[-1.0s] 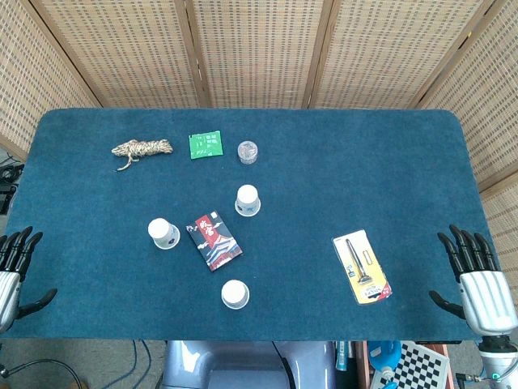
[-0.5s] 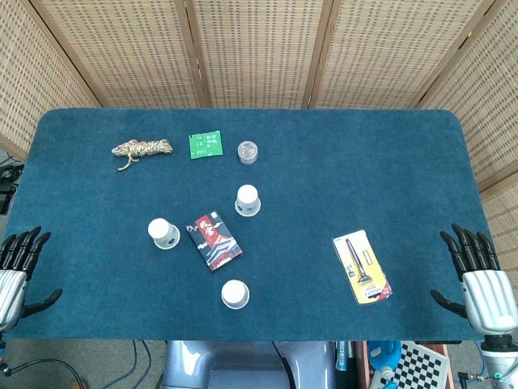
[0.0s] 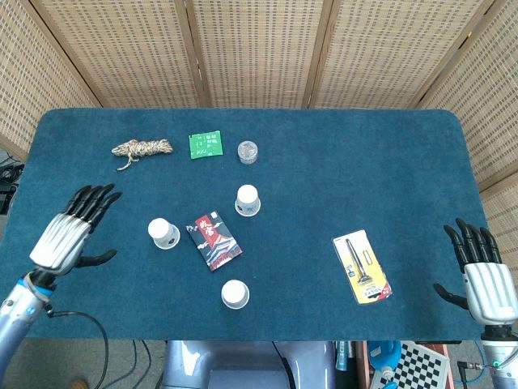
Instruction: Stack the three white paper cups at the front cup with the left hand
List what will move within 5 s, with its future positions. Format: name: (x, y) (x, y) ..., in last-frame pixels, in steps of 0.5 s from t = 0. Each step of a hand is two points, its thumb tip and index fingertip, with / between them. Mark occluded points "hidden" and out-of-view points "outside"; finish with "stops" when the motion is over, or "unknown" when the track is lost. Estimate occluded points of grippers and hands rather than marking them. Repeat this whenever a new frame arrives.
white paper cup: (248, 200) (248, 200) (248, 200) (248, 200) (250, 196) (242, 203) (217, 229) (210, 261) (222, 289) (233, 292) (235, 293)
left robot hand: (115, 251)/(121, 193) (199, 212)/(222, 160) (236, 202)/(259, 157) (250, 212)/(268, 175) (252, 208)/(261, 189) (243, 216)/(253, 196) (214, 243)/(231, 223) (205, 275)/(224, 256) (215, 302)/(237, 286) (225, 303)/(248, 289) (227, 303)/(266, 282)
right robot hand: (435, 284)/(445, 226) (448, 275)/(462, 216) (469, 270)/(493, 212) (477, 270)/(505, 212) (479, 270)/(507, 212) (477, 270)/(505, 213) (472, 271)/(497, 214) (470, 271)/(494, 214) (470, 271)/(495, 214) (473, 271)/(499, 214) (474, 271)/(499, 213)

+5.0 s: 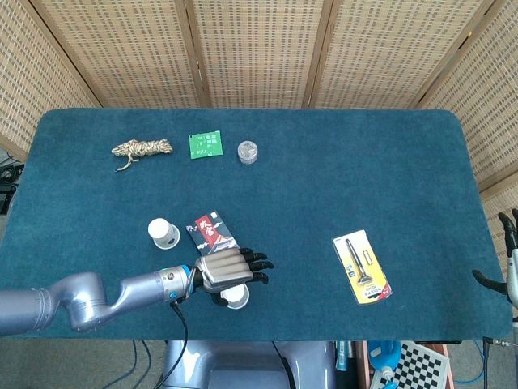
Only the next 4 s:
white paper cup: (163, 233) hidden (163, 233) (164, 233) (167, 230) (183, 235) (217, 274) (229, 288) (233, 292)
left robot hand: (227, 303)/(266, 282) (195, 254)/(234, 211) (146, 246)/(170, 199) (155, 246)/(176, 205) (161, 240)/(172, 219) (174, 246)/(188, 225) (205, 282)/(226, 265) (216, 296)/(240, 282) (212, 279)/(251, 242)
right robot hand: (474, 271)/(499, 213) (471, 272)/(496, 214) (465, 274)/(486, 216) stops

